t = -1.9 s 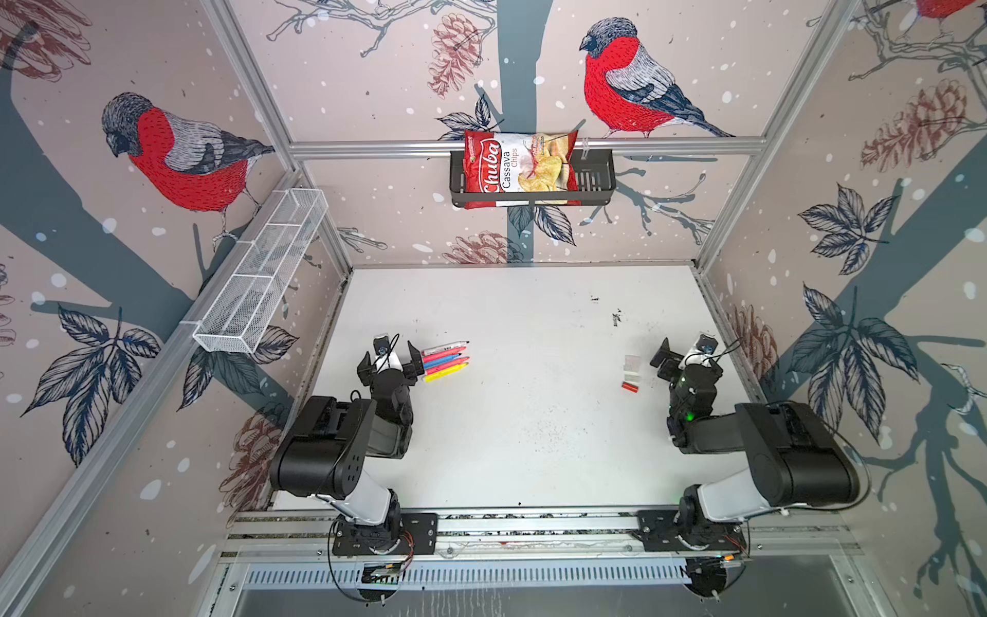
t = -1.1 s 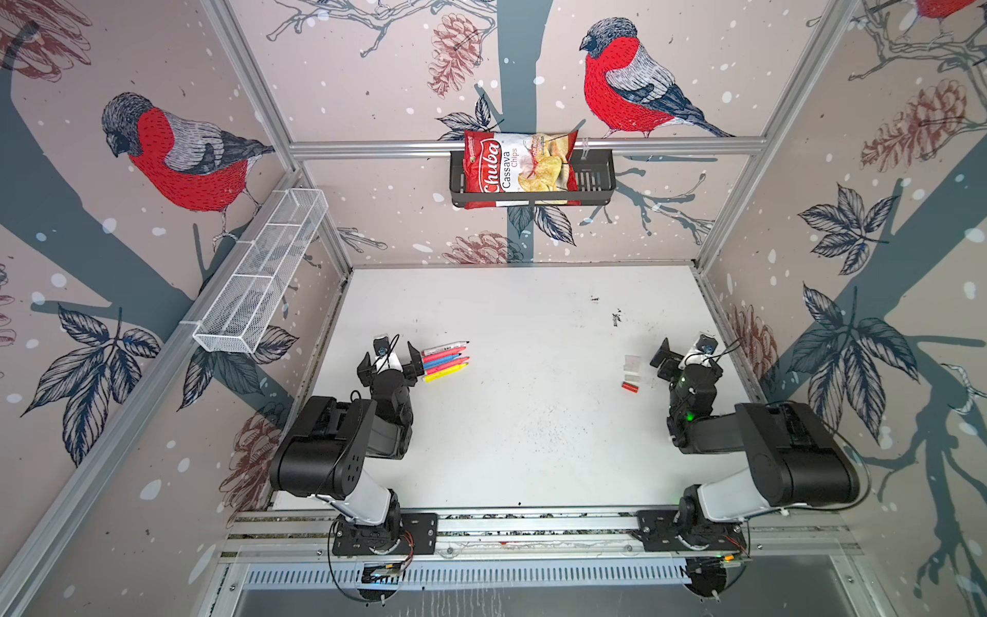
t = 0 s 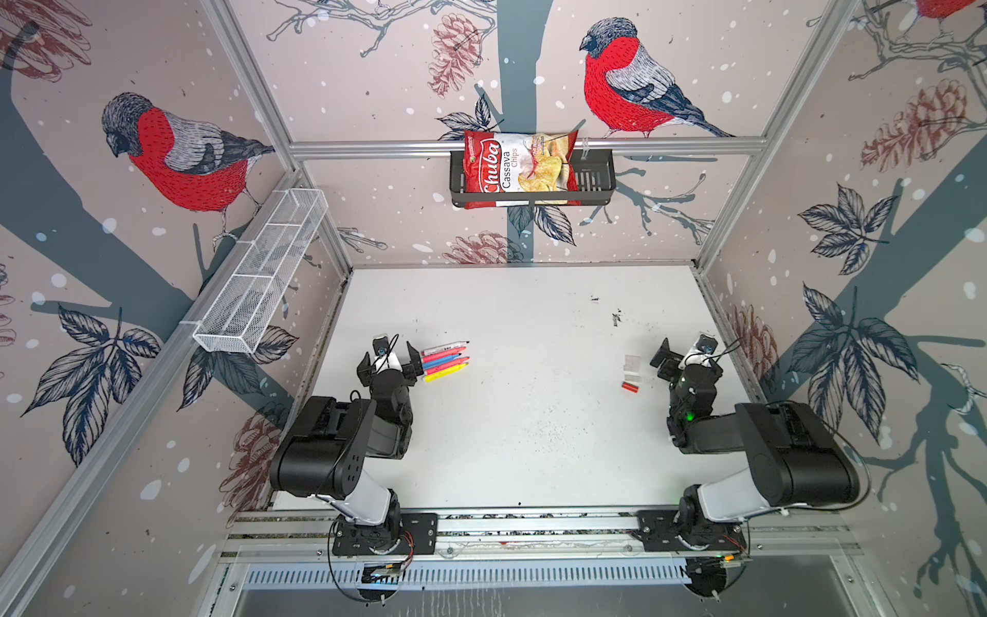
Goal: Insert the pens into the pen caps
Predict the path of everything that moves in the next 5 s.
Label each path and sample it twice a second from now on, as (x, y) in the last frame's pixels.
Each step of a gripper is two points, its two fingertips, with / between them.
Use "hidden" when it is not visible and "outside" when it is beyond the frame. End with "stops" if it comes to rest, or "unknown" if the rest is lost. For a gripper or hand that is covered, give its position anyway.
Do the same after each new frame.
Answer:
robot's left gripper: (369, 354)/(406, 344) (380, 307)/(421, 298) (428, 347)/(462, 343) (424, 328)/(449, 322) (441, 312)/(464, 313) (444, 327)/(464, 335) (432, 343)/(450, 349) (433, 346)/(450, 352) (433, 343)/(449, 348) stops
robot's right gripper: (667, 340)/(705, 355) (676, 297)/(716, 316) (632, 303)/(666, 312) (609, 313)/(641, 316) (598, 324)/(629, 323) stops

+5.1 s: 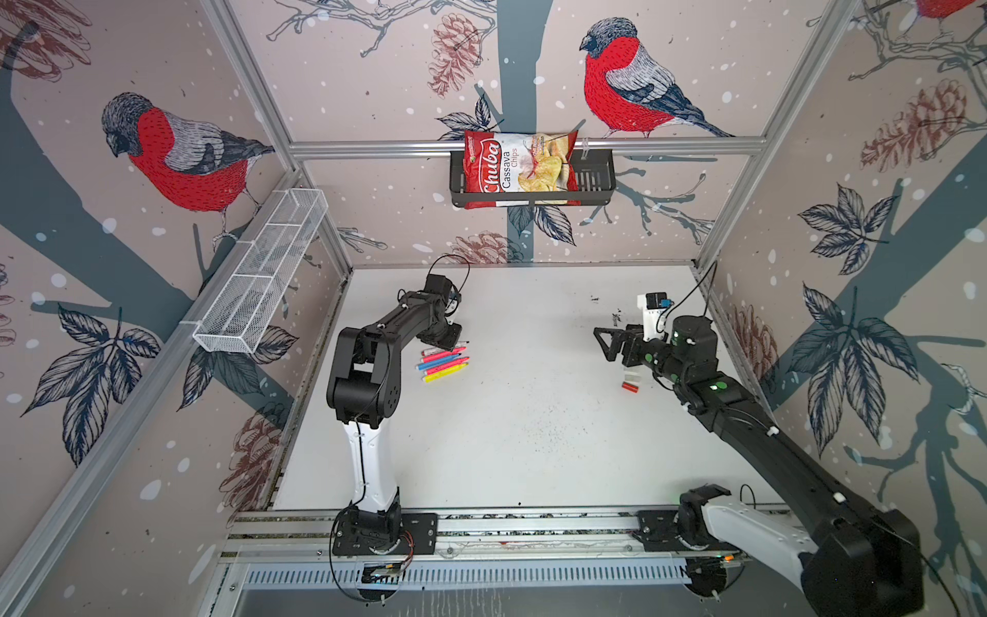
white marker pen: (446, 346) (446, 346) (444, 347) (445, 346) (463, 341) (507, 331) (529, 333) (536, 343) (542, 350) (543, 344) (535, 347)
robot's left gripper: (440, 341)/(454, 346) (440, 343)/(454, 347) (438, 345)/(451, 349) (442, 346)/(449, 348) (444, 322)/(449, 324) (498, 319)/(504, 322) (536, 345)/(541, 348) (536, 351)/(541, 354) (541, 349)/(553, 357) (546, 359)/(549, 361) (533, 364)/(538, 366)
robot's right gripper: (596, 330)/(626, 327) (596, 331)/(626, 328) (597, 330)/(627, 328) (599, 330)/(629, 328) (598, 330)/(628, 328) (579, 338)/(598, 335) (546, 336)/(557, 332) (534, 337)/(541, 334) (541, 334)/(543, 333) (543, 332)/(546, 331) (569, 322)/(590, 320)

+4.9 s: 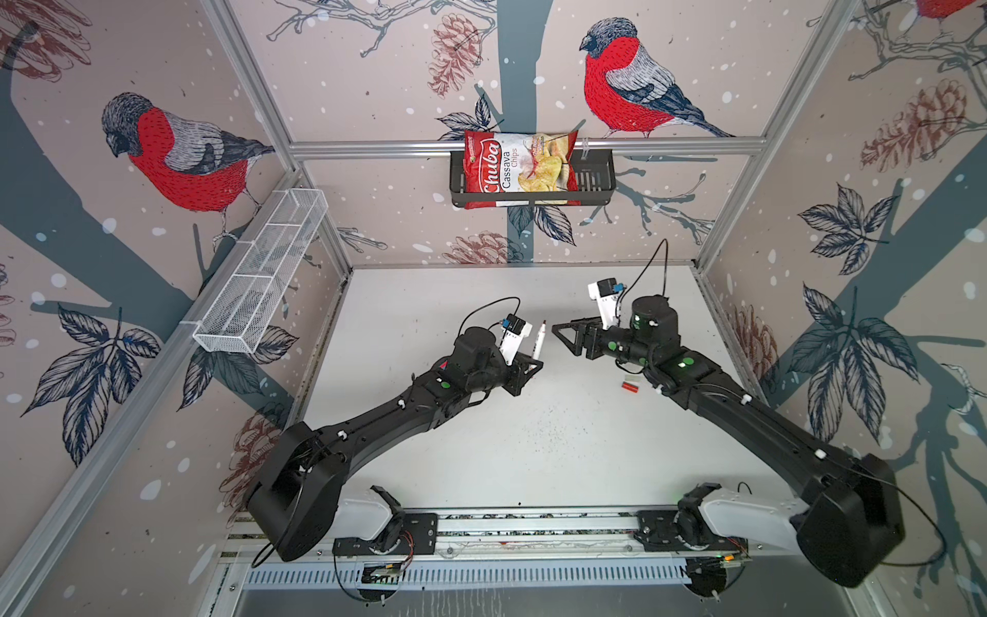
white marker pen: (538, 346) (523, 352) (518, 353) (515, 353) (509, 353) (503, 353) (498, 353) (498, 356) (495, 358) (496, 360) (501, 364)
red pen cap: (629, 387) (629, 387) (629, 387) hidden hidden hidden (591, 378) (591, 378) hidden hidden hidden
robot's left gripper: (537, 362)/(542, 364) (523, 369)/(528, 371) (519, 370)/(524, 372) (516, 371)/(521, 373) (510, 370)/(515, 372) (506, 370)/(510, 373) (500, 370)/(505, 372) (500, 373)/(504, 375) stops
robot's right gripper: (554, 327)/(571, 323) (620, 349)/(649, 362) (620, 371)/(647, 385) (617, 374)/(643, 389) (605, 373)/(630, 386) (584, 368)/(608, 377) (571, 351)/(595, 359) (591, 360)/(605, 366) (584, 371)/(599, 376) (584, 374)/(593, 377) (580, 362)/(585, 364)

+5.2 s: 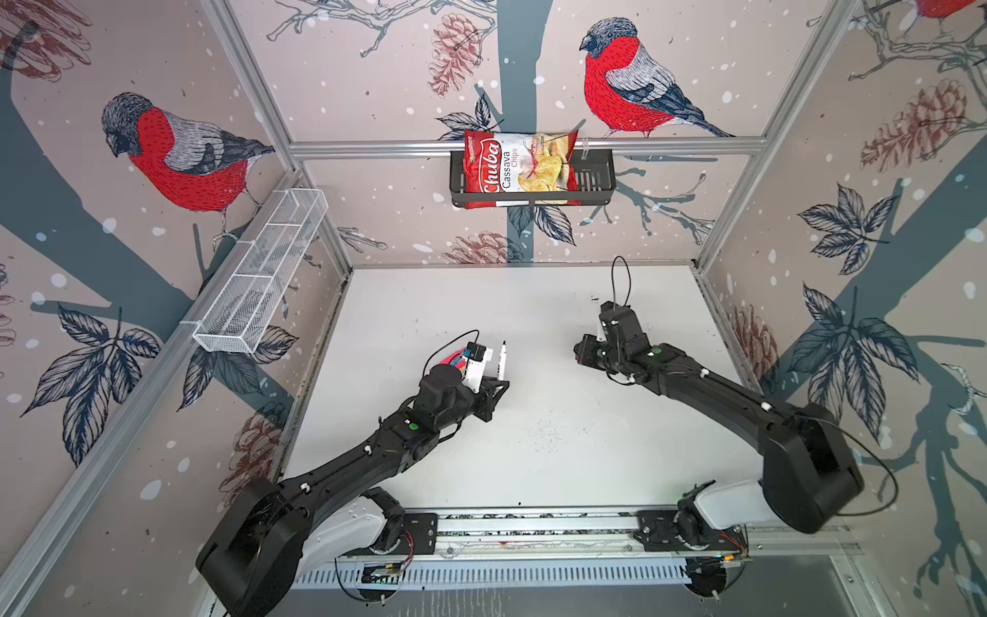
white marker pen: (503, 366) (535, 379) (549, 376) (553, 374) (555, 371) (556, 371) (555, 368) (554, 364) (552, 362) (551, 368) (550, 373)
red pen cap: hidden (572, 332) (563, 333) (559, 335) (557, 337) (559, 340) (558, 339) (556, 337) (554, 336) (554, 340) (555, 345)
robot's left gripper: (504, 382)/(508, 385) (540, 397)/(543, 400) (555, 394)/(558, 397) (559, 391)/(563, 394) (561, 389)/(564, 393) (561, 390)/(564, 394) (565, 388)/(568, 391) (567, 384)/(570, 387) (557, 377)/(561, 381) stops
robot's right gripper: (575, 348)/(580, 350) (571, 328)/(574, 328) (561, 329)/(564, 328) (557, 331)/(559, 329) (555, 334)/(557, 332) (558, 339)/(560, 337) (558, 342)/(560, 339) (560, 342)/(564, 338) (561, 314)/(576, 302) (535, 324)/(547, 316) (535, 330)/(538, 327)

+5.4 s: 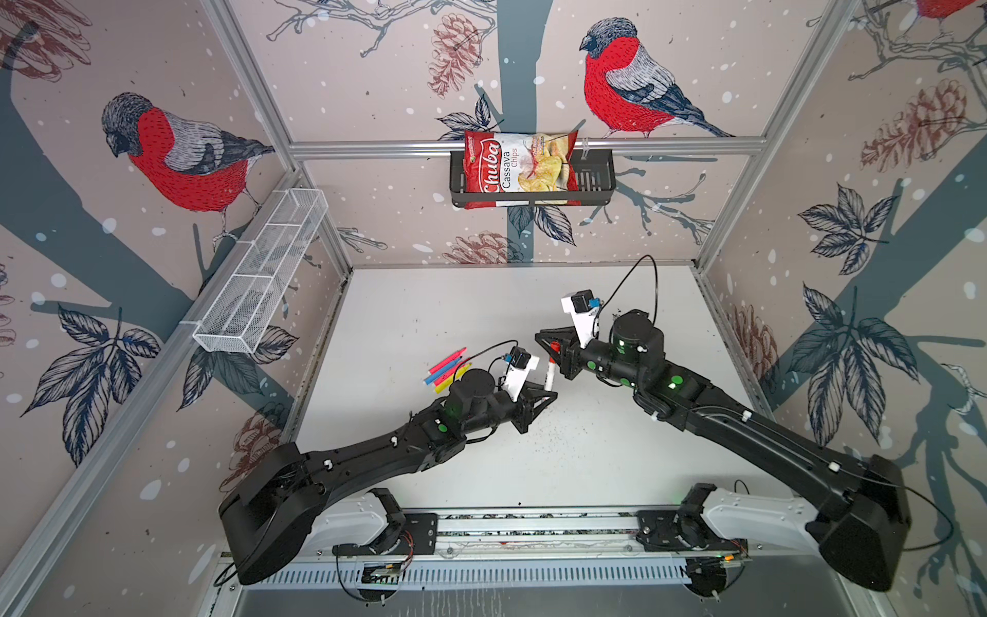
white marker pen: (549, 378) (545, 385) (541, 391) (538, 395) (536, 398) (535, 401) (534, 404) (533, 406) (529, 409) (529, 399) (528, 351)
red pen cap: (555, 349) (552, 356) (549, 363) (547, 367) (547, 369) (545, 374) (544, 379) (542, 382) (540, 384) (535, 376) (523, 326)
robot's left gripper: (552, 389)/(556, 393) (548, 394)/(552, 398) (541, 403)/(545, 406) (538, 407)/(542, 411) (536, 408)/(540, 411) (537, 411)/(540, 414) (534, 413)/(537, 416) (533, 413)/(536, 416) (529, 414)/(533, 417) (529, 416)/(532, 420) (534, 360)/(537, 365)
robot's right gripper: (536, 338)/(540, 335) (535, 345)/(538, 342) (533, 354)/(536, 351) (530, 358)/(533, 355) (529, 359)/(532, 356) (526, 365)/(529, 362) (528, 370)/(531, 368) (525, 374)/(528, 372) (523, 378)/(527, 375) (522, 381)/(525, 378) (530, 368)/(545, 348)

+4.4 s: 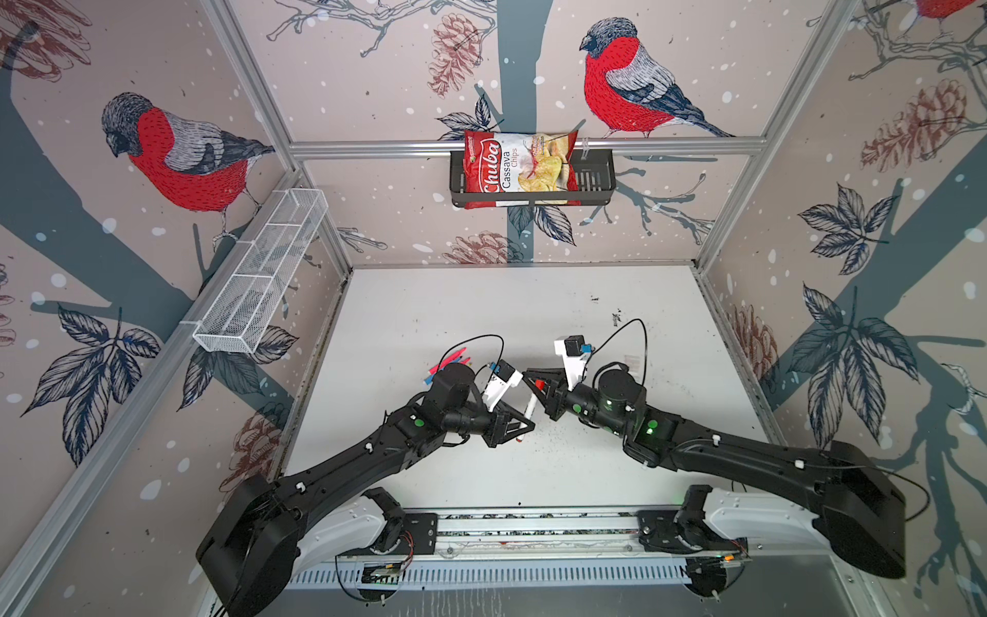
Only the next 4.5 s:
white marker pen: (529, 410) (528, 355) (529, 348) (533, 348) (566, 323) (599, 306) (605, 313) stops
red pen cap: (538, 387) (524, 331) (523, 323) (528, 325) (568, 298) (608, 283) hidden hidden hidden (609, 302)
robot's left gripper: (529, 416)/(532, 420) (536, 366)/(539, 370) (535, 353)/(539, 358) (542, 357)/(546, 362) (534, 345)/(554, 368) (499, 350)/(531, 364) (484, 359)/(517, 369) (476, 366)/(506, 370) (456, 361)/(486, 359) (438, 367)/(466, 362)
robot's right gripper: (522, 381)/(525, 378) (523, 370)/(534, 358) (540, 366)/(556, 344) (528, 346)/(536, 336) (544, 326)/(548, 324) (600, 297)/(604, 299) (602, 302)/(607, 304) (604, 313)/(614, 315) (603, 296)/(618, 300) (599, 312)/(615, 316)

